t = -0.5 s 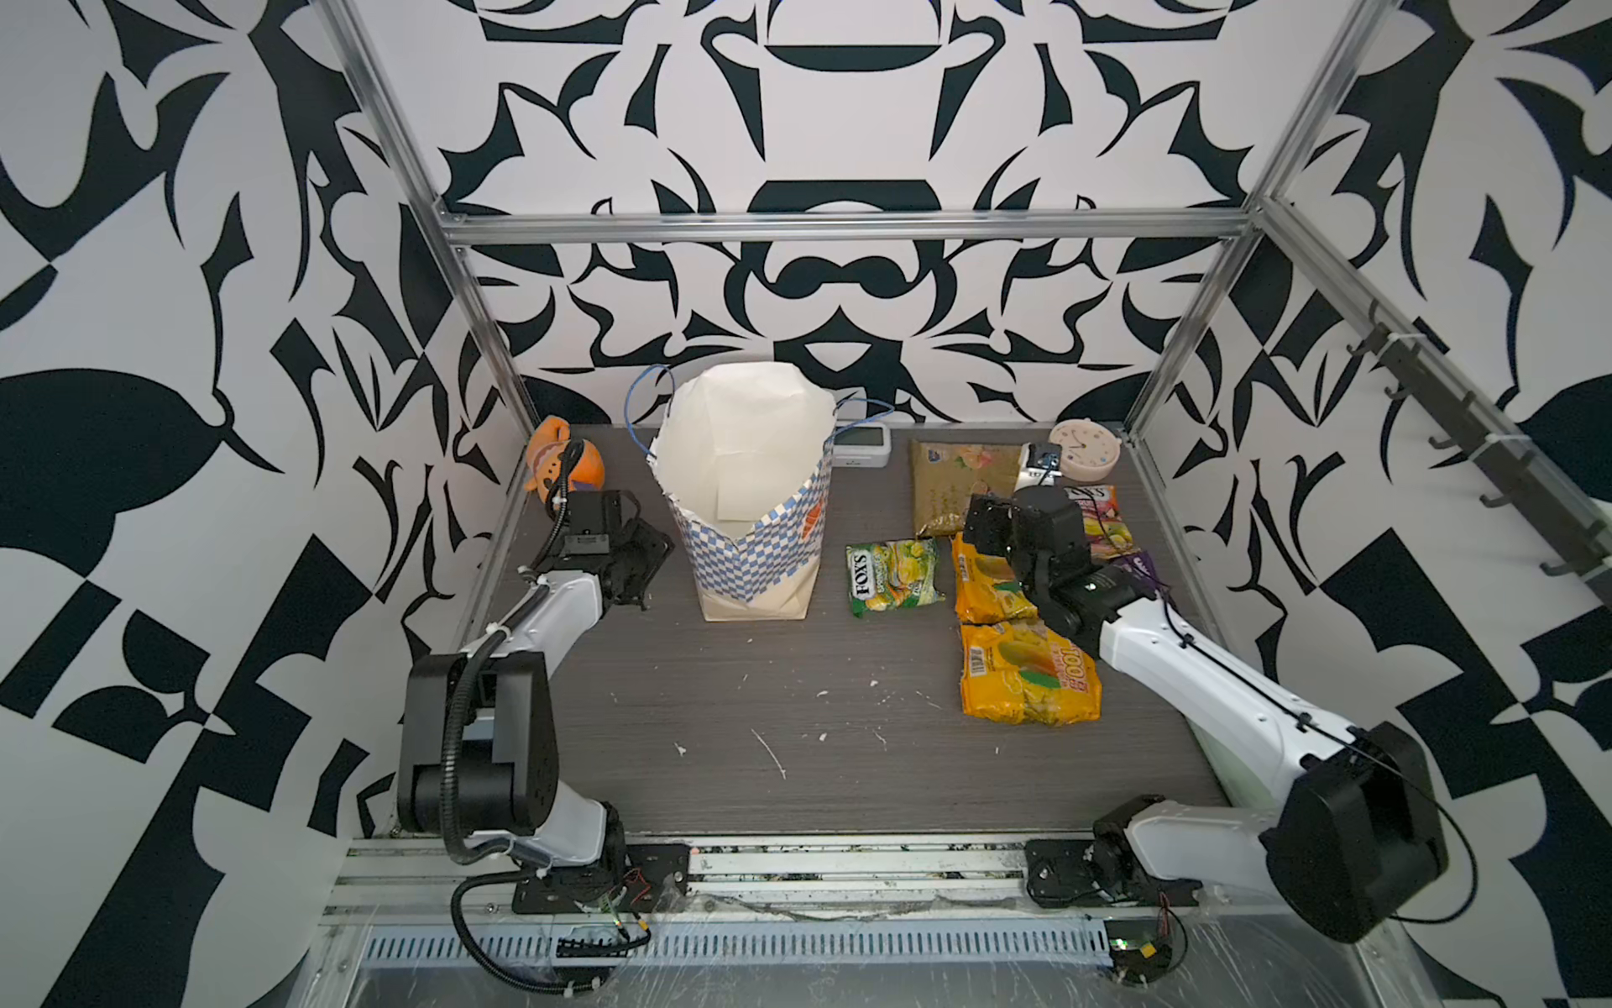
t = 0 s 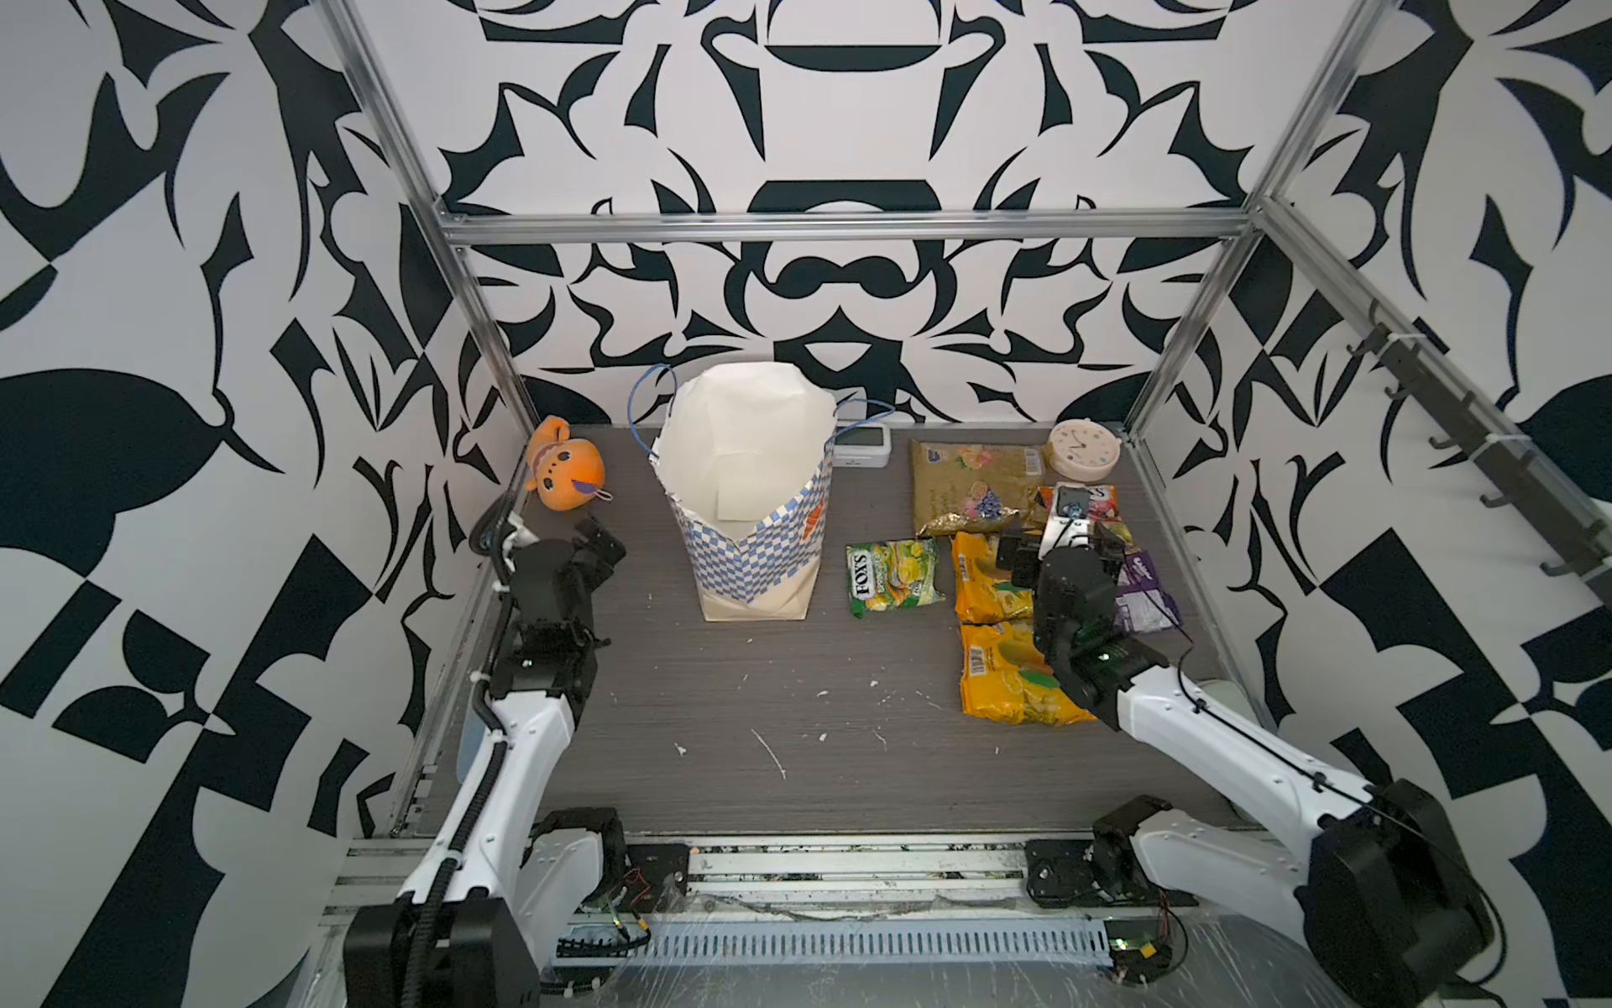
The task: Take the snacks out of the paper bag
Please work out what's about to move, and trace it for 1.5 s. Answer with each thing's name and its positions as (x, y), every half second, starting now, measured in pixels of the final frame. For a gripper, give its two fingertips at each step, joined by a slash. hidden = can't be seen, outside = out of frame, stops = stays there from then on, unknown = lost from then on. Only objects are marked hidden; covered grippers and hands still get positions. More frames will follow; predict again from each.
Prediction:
robot's left gripper: (537, 563)/(590, 518) (541, 595)/(604, 564) (569, 594)/(634, 579) (576, 566)/(639, 554)
robot's right gripper: (1019, 516)/(1094, 524) (1050, 562)/(1123, 574) (1034, 580)/(1101, 588) (1020, 570)/(1084, 573)

